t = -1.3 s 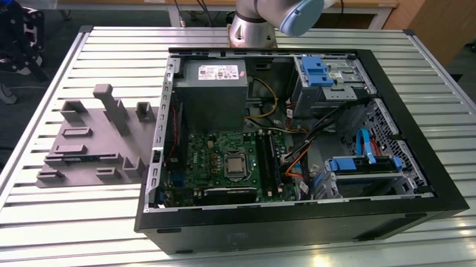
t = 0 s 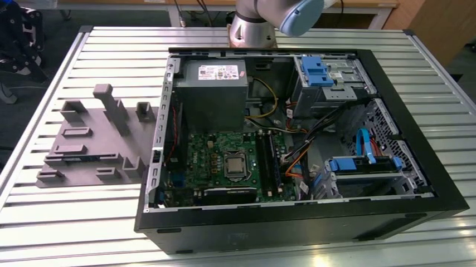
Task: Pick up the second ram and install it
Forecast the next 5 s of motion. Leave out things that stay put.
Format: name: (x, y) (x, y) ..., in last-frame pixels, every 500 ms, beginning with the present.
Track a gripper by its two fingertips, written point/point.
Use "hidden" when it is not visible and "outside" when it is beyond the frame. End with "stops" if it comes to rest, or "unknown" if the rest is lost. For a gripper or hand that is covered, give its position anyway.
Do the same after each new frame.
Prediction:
gripper: (43, 84)/(43, 84) (43, 84)/(43, 84) (43, 85)/(43, 85) (43, 86)/(43, 86) (43, 86)/(43, 86) (43, 86)/(43, 86) (43, 86)/(43, 86) (43, 87)/(43, 87) (43, 89)/(43, 89) (46, 90)/(41, 96) (47, 92)/(40, 101)

